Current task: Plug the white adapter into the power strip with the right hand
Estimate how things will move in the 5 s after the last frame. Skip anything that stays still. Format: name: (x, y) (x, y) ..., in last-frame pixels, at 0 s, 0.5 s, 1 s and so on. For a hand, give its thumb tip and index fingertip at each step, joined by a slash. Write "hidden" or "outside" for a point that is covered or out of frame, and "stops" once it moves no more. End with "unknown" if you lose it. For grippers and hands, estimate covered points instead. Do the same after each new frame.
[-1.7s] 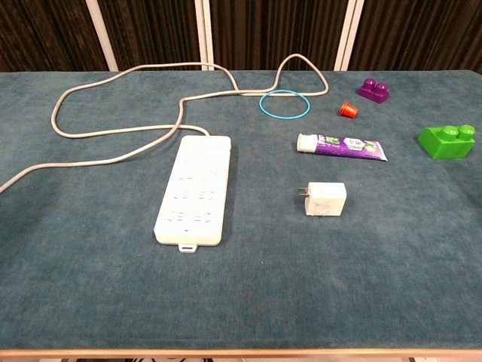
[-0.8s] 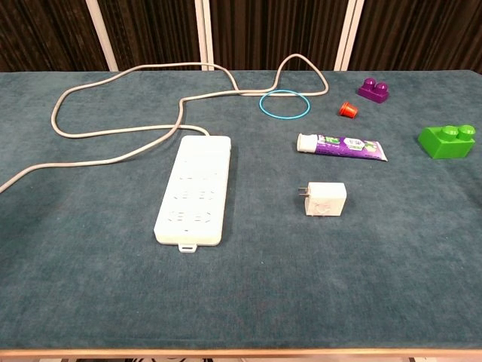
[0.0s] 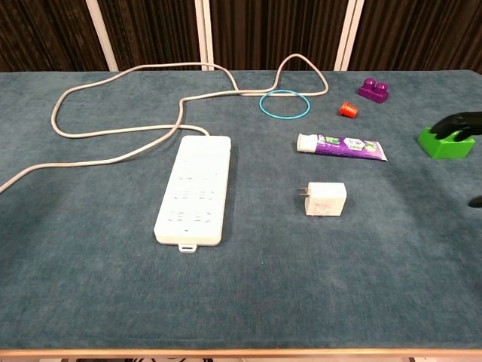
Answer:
white adapter: (325, 199) (325, 199) (325, 199) (325, 199) (325, 199) (320, 197) (309, 196) (298, 195) stops
right robot hand: (470, 204)/(432, 131) (434, 216)/(402, 163) (435, 243)/(395, 188) (418, 250)/(379, 195) (395, 249)/(360, 195) (376, 243)/(343, 190) (353, 219)/(322, 165) (331, 196)/(304, 141) (320, 200)/(298, 153) (312, 207)/(300, 174) (307, 204)/(302, 180)

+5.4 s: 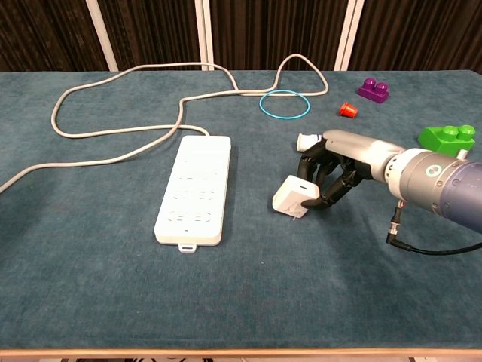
white adapter: (295, 197) (289, 185) (273, 165) (252, 144) (227, 125) (215, 126) (222, 135) (222, 140) (221, 141) (218, 142) (216, 143)
right robot hand: (303, 204)/(300, 182) (296, 191)/(294, 170) (279, 169)/(278, 149) (257, 145)/(257, 127) (231, 124)/(236, 108) (219, 127)/(224, 109) (225, 136)/(230, 118) (225, 141)/(229, 123) (224, 142)/(229, 124) (221, 144)/(226, 125) (219, 144)/(225, 126)

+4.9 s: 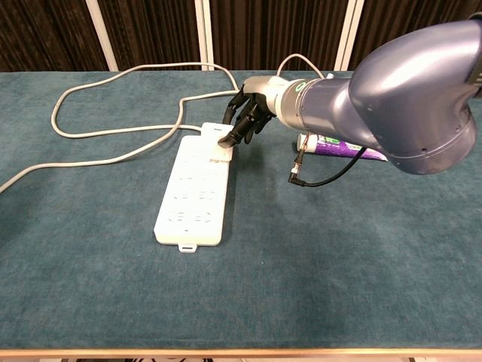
right robot hand: (219, 144)/(225, 126) (216, 146)/(222, 127) (213, 147)/(220, 128) (219, 151)/(224, 131) (218, 152)/(224, 132) (221, 174)/(218, 133) (238, 151)/(233, 100) (262, 123)/(249, 79) (260, 123)/(243, 98) (247, 145)/(231, 126) (236, 152)/(223, 135)

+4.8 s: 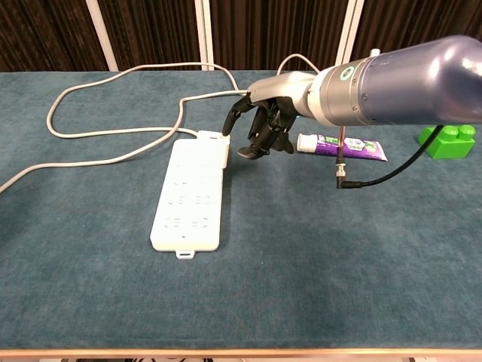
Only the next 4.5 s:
right robot hand: (240, 152)/(225, 134) (232, 152)/(219, 135) (224, 153)/(212, 137) (223, 152)/(210, 136) (220, 155)/(206, 136) (217, 157)/(203, 137) (216, 158)/(201, 138) (217, 159)/(202, 139) (222, 125)/(207, 99) (286, 68)/(298, 40)

